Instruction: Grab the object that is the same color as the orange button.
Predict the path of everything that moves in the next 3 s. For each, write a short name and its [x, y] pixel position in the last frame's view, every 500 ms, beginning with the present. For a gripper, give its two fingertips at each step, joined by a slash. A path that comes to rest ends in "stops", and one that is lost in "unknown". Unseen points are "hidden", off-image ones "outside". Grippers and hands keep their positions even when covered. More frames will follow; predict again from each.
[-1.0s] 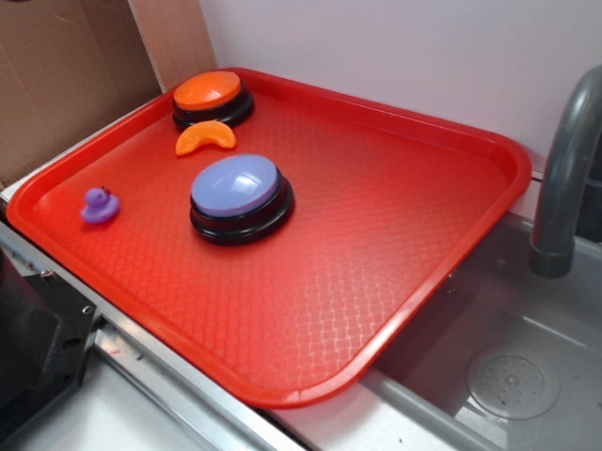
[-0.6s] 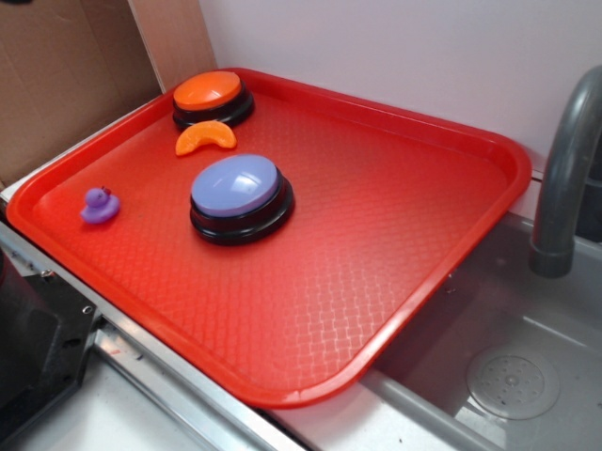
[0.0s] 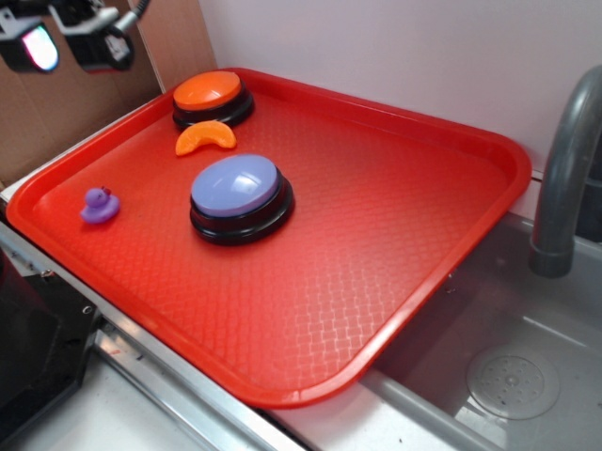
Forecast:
orange toy fruit slice: [205, 137] [205, 137] [207, 137] [209, 136] [207, 130] [206, 129] [208, 116]
robot's right gripper: [52, 66]/[113, 64] [97, 109]/[152, 103] [137, 129]/[191, 125] [168, 147]/[221, 145] [180, 144]/[217, 142] [183, 145]/[213, 143] [185, 130]/[216, 130]

